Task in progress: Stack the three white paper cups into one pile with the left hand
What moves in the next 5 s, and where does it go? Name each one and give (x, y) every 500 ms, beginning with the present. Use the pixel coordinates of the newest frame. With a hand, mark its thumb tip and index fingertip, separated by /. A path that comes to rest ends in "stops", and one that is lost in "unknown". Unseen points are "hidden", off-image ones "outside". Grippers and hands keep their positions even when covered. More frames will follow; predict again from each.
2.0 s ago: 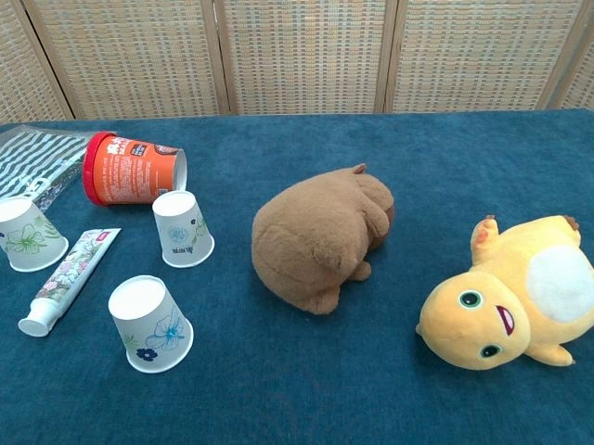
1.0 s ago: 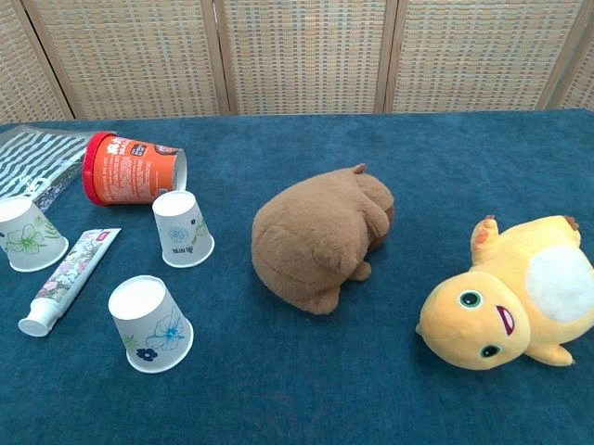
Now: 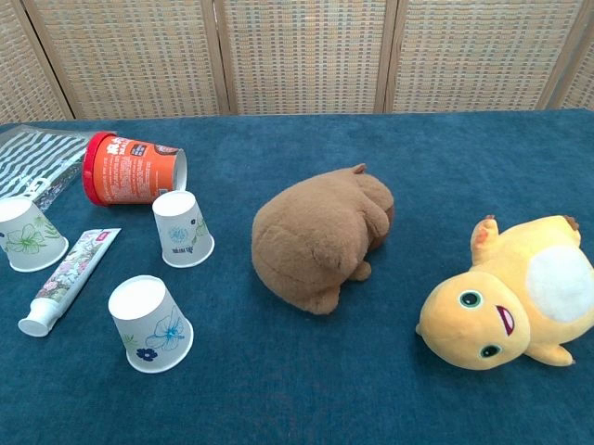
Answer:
white paper cup with green flower: (28, 235) (28, 235) (28, 235) (30, 229) (41, 199) (102, 168) (159, 165) (165, 181) (182, 219) stops
left robot hand: outside outside (1, 231)/(28, 195) (7, 229)/(32, 197) (14, 199)/(41, 165) (77, 166)/(104, 131) (137, 164)/(160, 129) (144, 179)/(167, 146) (156, 197)/(195, 152) (144, 184)/(200, 104) (84, 234)/(171, 141)

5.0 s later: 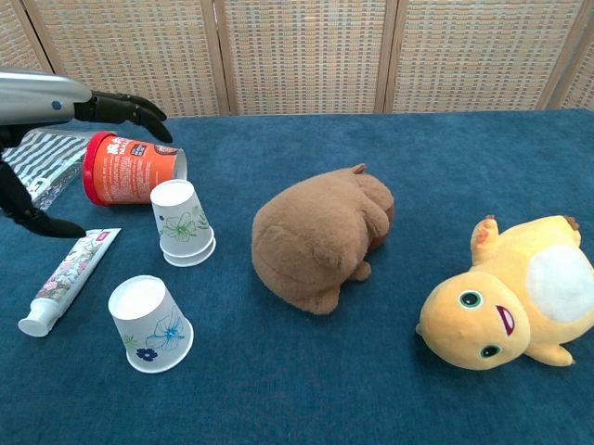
white paper cup with blue flowers: (150, 324) (150, 324) (150, 324) (150, 324) (146, 307) (135, 228) (142, 143) (164, 164) (164, 184) (178, 211) (181, 216)
left robot hand: (84, 234)/(171, 141) (54, 316)/(144, 231) (95, 328)/(165, 255) (116, 330)/(168, 275) (118, 313)/(157, 268) (105, 230)/(144, 190) (115, 144)/(145, 101) (141, 164)/(169, 124) (144, 183)/(170, 146) (129, 176)/(173, 100) (36, 211)/(84, 97)

